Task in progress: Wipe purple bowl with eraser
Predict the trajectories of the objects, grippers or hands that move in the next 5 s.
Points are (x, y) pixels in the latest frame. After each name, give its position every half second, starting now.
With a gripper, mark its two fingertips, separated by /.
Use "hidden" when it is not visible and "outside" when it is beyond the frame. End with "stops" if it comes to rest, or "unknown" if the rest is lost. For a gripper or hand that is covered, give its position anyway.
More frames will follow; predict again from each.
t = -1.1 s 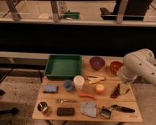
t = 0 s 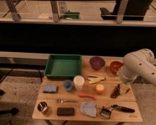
robot's right gripper: (122, 91)/(117, 74) (122, 91)/(117, 74) (122, 91)/(117, 74) (116, 95)/(111, 76) (109, 99)/(104, 80) (101, 105)/(95, 85) (95, 111)/(88, 91) (88, 117)/(81, 97) (84, 119)/(77, 99) (82, 121)/(75, 100) (80, 122)/(74, 101)

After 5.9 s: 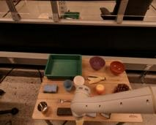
dark rectangular eraser: (66, 112) (66, 112) (66, 112) (66, 112) (66, 112) (66, 112) (66, 113) (66, 112) (69, 109) (72, 105) (75, 100)
robot's right gripper: outside/(74, 105) (77, 124)/(72, 103) (74, 124)/(69, 104) (71, 124)/(66, 104) (69, 122)/(64, 104) (69, 121)/(64, 104) (69, 118)/(65, 106) (68, 113)/(67, 110) (68, 110)/(68, 108) (69, 106)/(69, 105) (72, 98)/(72, 97)

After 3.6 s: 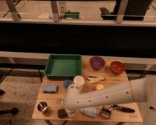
dark rectangular eraser: (66, 112) (69, 108) (73, 104) (76, 99) (80, 95) (83, 91) (86, 86) (90, 82) (93, 78) (96, 73) (99, 71)
robot's right gripper: (68, 112)/(68, 111) (68, 109)/(68, 108) (70, 105)/(69, 104) (73, 96)/(73, 94) (76, 81)/(75, 78) (76, 79)/(76, 78) (80, 76)/(80, 75) (88, 75)/(88, 74) (93, 73)/(93, 72) (98, 72)/(98, 71) (101, 71)/(101, 70)

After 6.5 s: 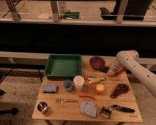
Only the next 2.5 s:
dark rectangular eraser: (106, 70) (104, 65) (101, 63) (99, 62) stops
robot's right gripper: (107, 70)/(108, 69) (106, 64)/(106, 63) (103, 63)/(103, 62) (100, 62)/(100, 61) stops

